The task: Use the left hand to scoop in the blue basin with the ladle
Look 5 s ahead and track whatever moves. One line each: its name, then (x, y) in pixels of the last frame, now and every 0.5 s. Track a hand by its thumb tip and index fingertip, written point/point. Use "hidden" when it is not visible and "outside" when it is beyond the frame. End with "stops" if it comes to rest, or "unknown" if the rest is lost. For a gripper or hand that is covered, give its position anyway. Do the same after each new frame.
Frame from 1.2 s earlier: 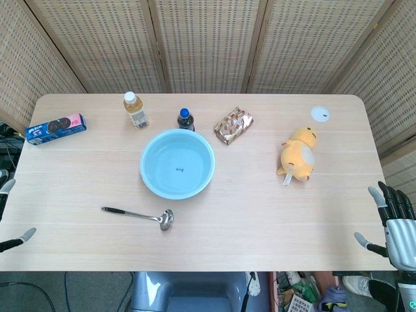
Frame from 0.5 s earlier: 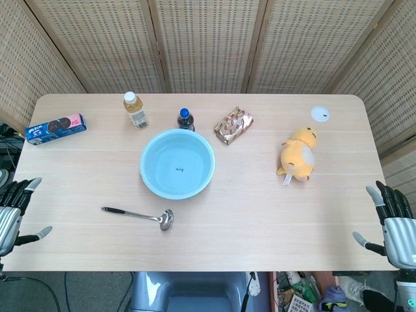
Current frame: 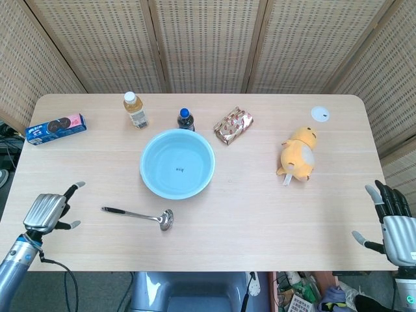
steel ladle with black handle: (141, 216) (141, 216) (141, 216) (141, 216) (141, 216) (141, 217) (140, 216) (142, 208) (150, 188) (160, 163) (168, 160)
left robot hand: (80, 222)/(84, 183) (101, 220)/(107, 194) (112, 218)/(118, 200) (117, 217)/(122, 204) (120, 216)/(123, 207) (121, 215)/(124, 209) (120, 212)/(122, 207) (118, 204)/(120, 198) (123, 183)/(125, 177) (134, 157)/(137, 151) (144, 154)/(148, 147)
right robot hand: (353, 231)/(366, 186) (353, 231)/(366, 185) (354, 231)/(367, 184) (355, 230)/(368, 184) (355, 231)/(368, 185) (355, 231)/(368, 185) (354, 231)/(366, 185) (353, 231)/(365, 185) (354, 229)/(367, 183) (357, 226)/(371, 181) (360, 225)/(374, 181)

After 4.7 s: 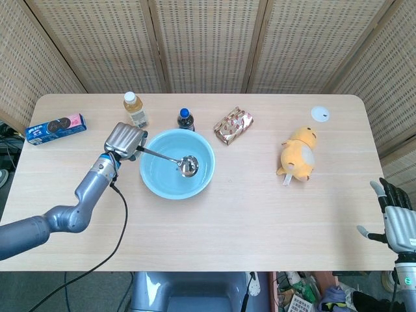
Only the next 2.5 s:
steel ladle with black handle: (165, 157) (170, 161) (172, 166) (173, 157) (168, 152) (160, 152)
left robot hand: (140, 151)/(143, 144) (147, 156)/(151, 149) (150, 159)/(155, 152) (149, 152)/(153, 145) (141, 148)/(145, 140) (133, 148)/(136, 140)
right robot hand: (358, 226)/(371, 181) (361, 225)/(376, 181) stops

